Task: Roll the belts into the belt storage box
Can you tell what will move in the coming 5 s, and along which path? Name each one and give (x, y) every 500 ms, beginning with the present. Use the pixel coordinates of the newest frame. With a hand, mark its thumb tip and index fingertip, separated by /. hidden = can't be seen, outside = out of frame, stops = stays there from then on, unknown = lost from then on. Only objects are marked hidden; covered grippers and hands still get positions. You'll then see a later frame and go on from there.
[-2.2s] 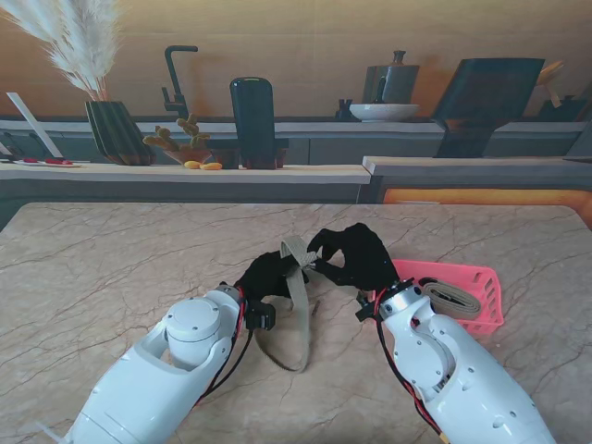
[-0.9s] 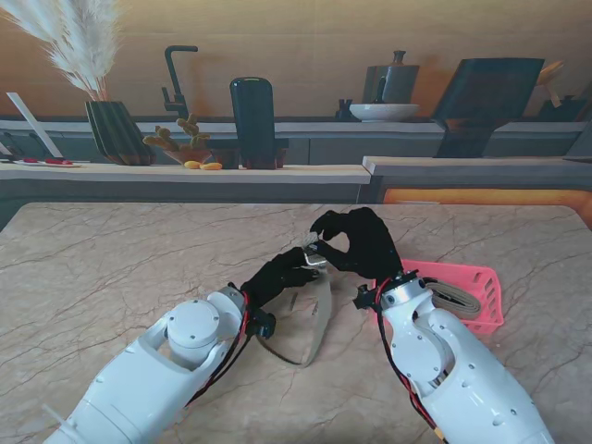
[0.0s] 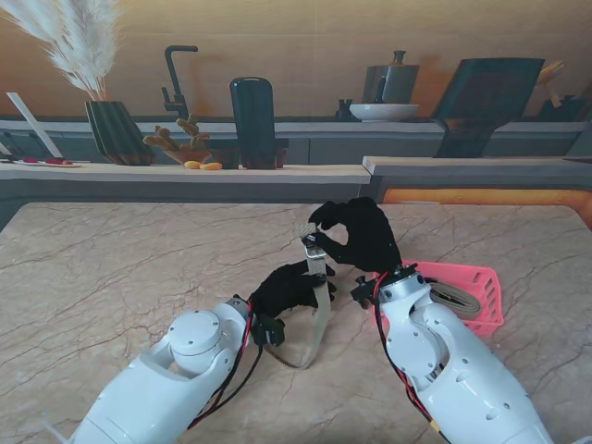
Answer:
left hand: (325, 278)/(334, 272) (320, 275)/(331, 269) (306, 260)/(322, 267) (296, 255)/(316, 263) (303, 266)/(318, 264) (309, 276)/(320, 265) (314, 273)/(310, 260) (318, 277)/(321, 264) (322, 285)/(323, 266) stops
right hand: (308, 239)/(310, 222) (306, 244)/(309, 228) (309, 256)/(309, 241) (309, 265)/(306, 249) (308, 271)/(304, 253) (308, 277)/(302, 257) (314, 277)/(305, 264) (321, 281)/(318, 239) (314, 276)/(314, 235) (309, 269)/(314, 238) (307, 268)/(314, 237)

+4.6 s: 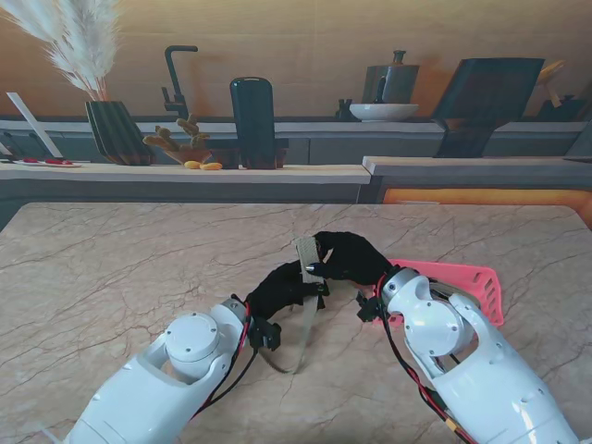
grey woven belt: (307, 294) (308, 293) (312, 276) (316, 257) (314, 270) (314, 277) (314, 287) (312, 292) (311, 295) (309, 296) (308, 292)
left hand: (325, 287)/(323, 269) (324, 284)/(324, 268) (320, 279)/(323, 265) (315, 272)/(323, 262) (319, 277)/(325, 267) (319, 277)/(327, 268) (304, 265)/(323, 273) (295, 262)/(315, 272) (295, 264)/(314, 272) (299, 271)/(312, 272) (309, 279)/(310, 265)
right hand: (308, 268)/(314, 239) (306, 268)/(314, 236) (310, 250)/(315, 220) (314, 228)/(316, 202) (306, 239)/(306, 216) (304, 248)/(305, 226) (303, 266)/(304, 243) (308, 282)/(298, 252) (309, 288)/(295, 255) stops

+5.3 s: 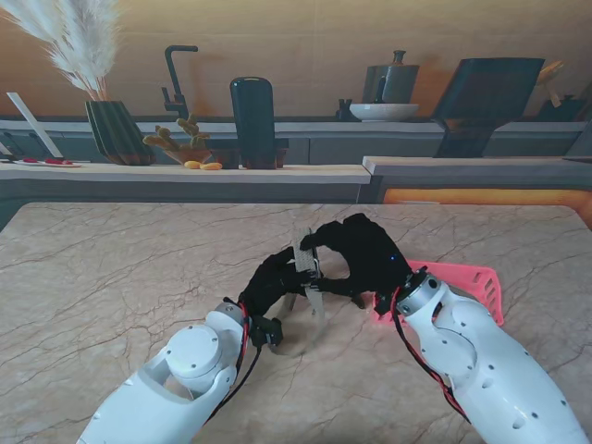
grey woven belt: (308, 282) (313, 281) (313, 282) (312, 273) (314, 259) (313, 261) (312, 270) (310, 279) (306, 284) (302, 288) (304, 279)
left hand: (314, 275)/(307, 253) (320, 280)/(312, 253) (318, 281)/(310, 253) (317, 274)/(311, 253) (317, 271)/(322, 259) (317, 273)/(323, 264) (318, 276)/(324, 270) (308, 265)/(323, 273) (306, 270)/(315, 271) (303, 276)/(307, 269) (314, 279)/(301, 254)
right hand: (312, 283)/(302, 247) (312, 274)/(314, 238) (312, 273)/(313, 244) (311, 262)/(309, 237) (314, 234)/(311, 210) (314, 234)/(310, 211) (306, 247)/(305, 224) (305, 261)/(299, 241) (305, 275)/(294, 251) (304, 289)/(290, 261) (313, 289)/(302, 262)

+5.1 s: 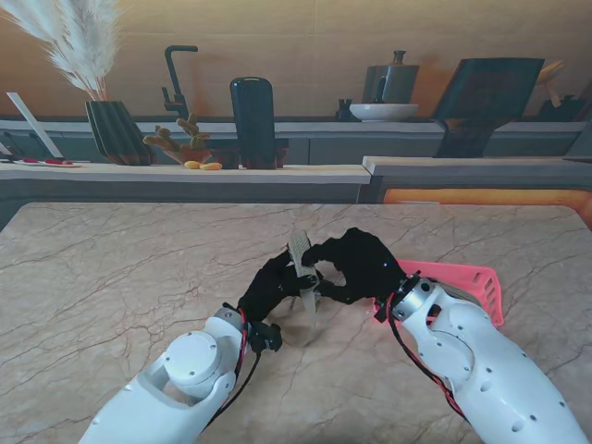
grey woven belt: (304, 277) (312, 277) (313, 277) (312, 270) (305, 248) (309, 257) (305, 271) (300, 289) (296, 298) (292, 305) (291, 301)
left hand: (315, 279)/(301, 252) (322, 286)/(311, 253) (324, 287)/(314, 254) (323, 280)/(317, 254) (321, 275)/(330, 263) (319, 276)/(329, 271) (314, 276)/(323, 274) (299, 270)/(320, 279) (294, 272)/(316, 282) (293, 276)/(313, 284) (303, 281)/(301, 264)
right hand: (314, 289)/(303, 262) (317, 276)/(311, 236) (313, 267)/(310, 238) (311, 258)/(312, 230) (305, 233)/(305, 203) (308, 230)/(309, 203) (305, 247)/(305, 221) (306, 270)/(299, 245) (305, 284)/(293, 257) (303, 296)/(287, 265) (308, 298)/(298, 268)

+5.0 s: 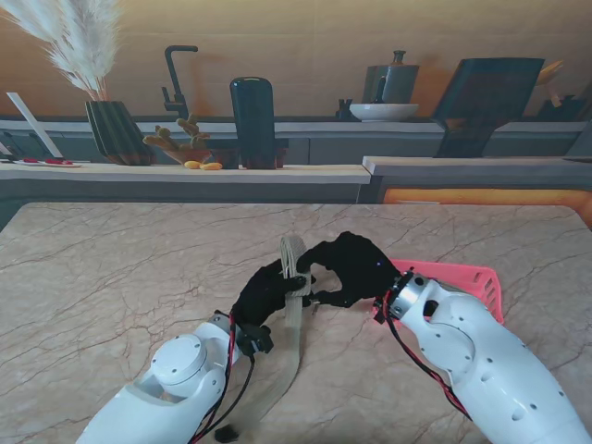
grey woven belt: (291, 301) (303, 296) (306, 300) (305, 300) (307, 280) (306, 280) (305, 280) (303, 283) (299, 294) stops
left hand: (303, 281)/(301, 263) (318, 282)/(314, 255) (322, 291)/(317, 262) (320, 292)/(319, 265) (316, 274)/(328, 261) (314, 272)/(329, 264) (312, 271)/(330, 268) (305, 268)/(326, 269) (289, 262)/(315, 266) (290, 264)/(313, 272) (300, 271)/(314, 270)
right hand: (308, 298)/(299, 268) (327, 266)/(320, 216) (320, 272)/(312, 235) (313, 271)/(313, 238) (313, 251)/(320, 218) (307, 251)/(312, 219) (301, 251)/(304, 220) (297, 258)/(295, 227) (295, 277)/(286, 248) (294, 288)/(280, 258) (295, 285)/(284, 254)

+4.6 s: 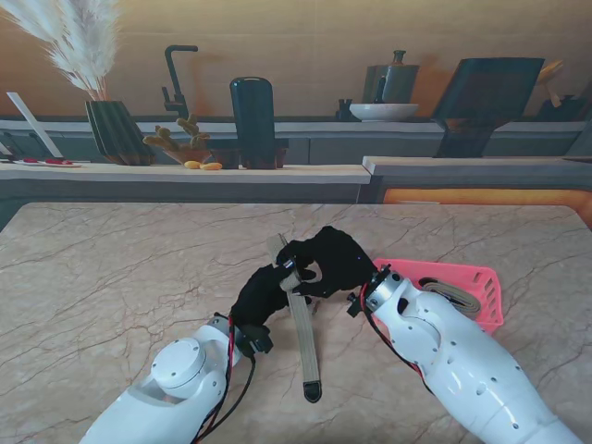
grey woven belt: (294, 293) (297, 293) (300, 293) (304, 289) (309, 275) (312, 261) (309, 271) (301, 279) (299, 275) (295, 273) (289, 274)
left hand: (291, 265)/(314, 274) (303, 274)/(314, 269) (314, 283)/(314, 264) (322, 287)/(316, 260) (321, 279)/(325, 262) (322, 283)/(332, 270) (318, 286)/(331, 279) (299, 273)/(322, 282) (284, 263)/(314, 271) (281, 261)/(306, 264) (288, 266)/(301, 263)
right hand: (293, 290)/(278, 259) (296, 283)/(286, 252) (299, 276)/(294, 246) (302, 270)/(301, 239) (307, 260)/(306, 228) (308, 245)/(307, 213) (302, 255)/(300, 224) (293, 269)/(287, 240) (293, 270)/(287, 240) (294, 278)/(282, 248) (293, 291)/(273, 261)

